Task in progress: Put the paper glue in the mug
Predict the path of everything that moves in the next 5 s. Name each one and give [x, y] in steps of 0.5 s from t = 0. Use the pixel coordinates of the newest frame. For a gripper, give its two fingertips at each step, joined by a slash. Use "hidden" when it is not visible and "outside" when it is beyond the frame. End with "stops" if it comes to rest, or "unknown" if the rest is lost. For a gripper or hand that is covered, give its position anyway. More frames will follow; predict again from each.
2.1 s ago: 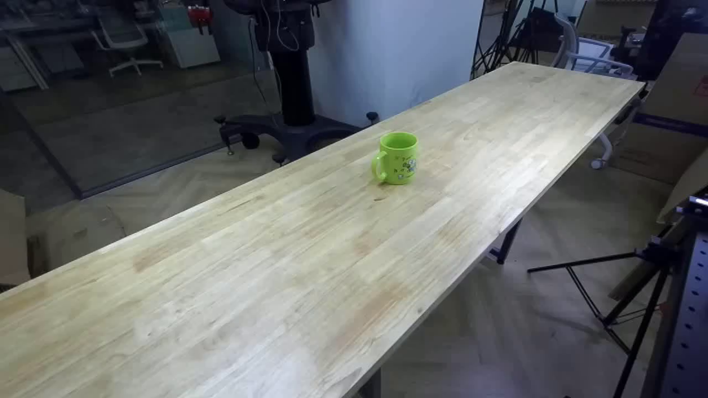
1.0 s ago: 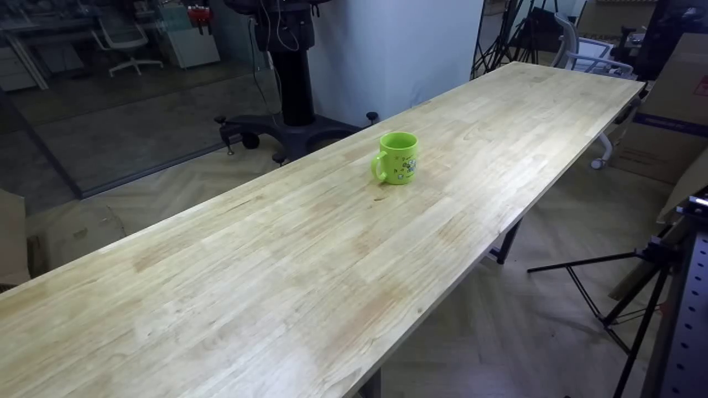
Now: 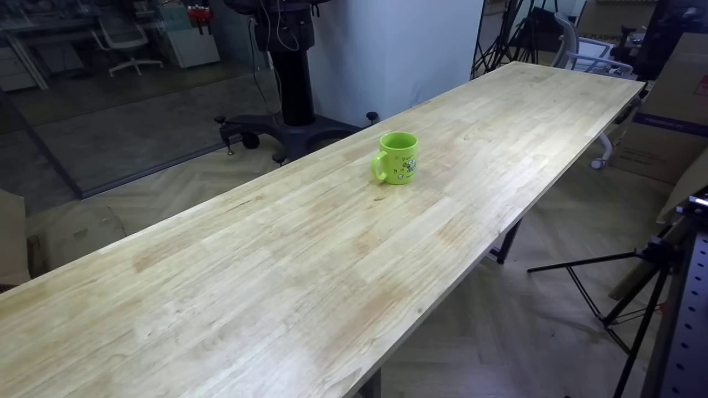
gripper: outside outside [472, 33]/[427, 26] [462, 50]/[419, 44] [461, 78]/[421, 69] [458, 97]/[421, 90] [446, 116]/[410, 112] [440, 130]/[406, 129] [438, 141]/[405, 143] [430, 145]/[399, 146] [419, 149]/[398, 149]

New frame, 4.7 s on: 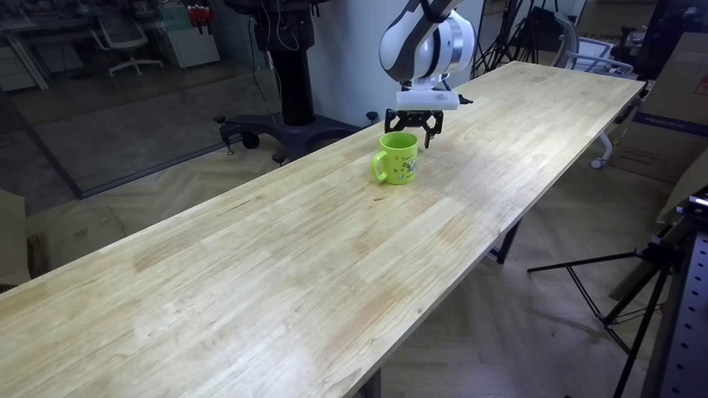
green glue stick: hidden hidden [409, 134] [408, 87] [394, 77] [395, 84] hidden hidden hidden hidden hidden
gripper: [426, 146]/[397, 146] [416, 149]/[403, 149] [414, 132]/[404, 131] [413, 82]/[403, 81] [399, 69]/[388, 69] [401, 74]/[390, 75] [379, 75]/[368, 79] [388, 77]/[376, 79] [415, 81]/[402, 82] [432, 85]/[420, 84] [433, 94]/[420, 94]

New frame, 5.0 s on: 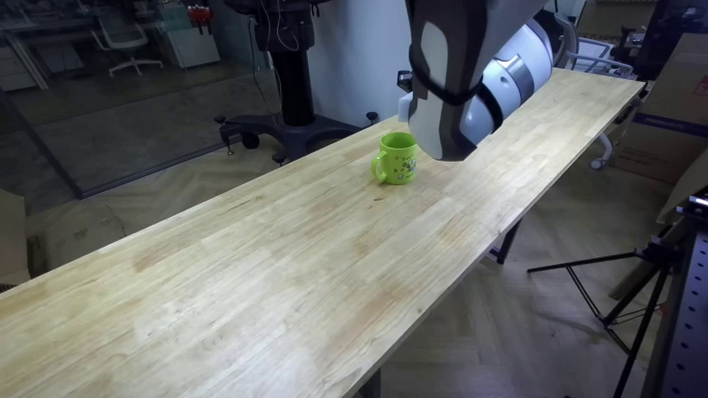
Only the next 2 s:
gripper: [433, 94]/[420, 94] [410, 90]/[398, 90] [392, 99]/[381, 99] [392, 99]/[380, 99] [399, 102]/[387, 101]

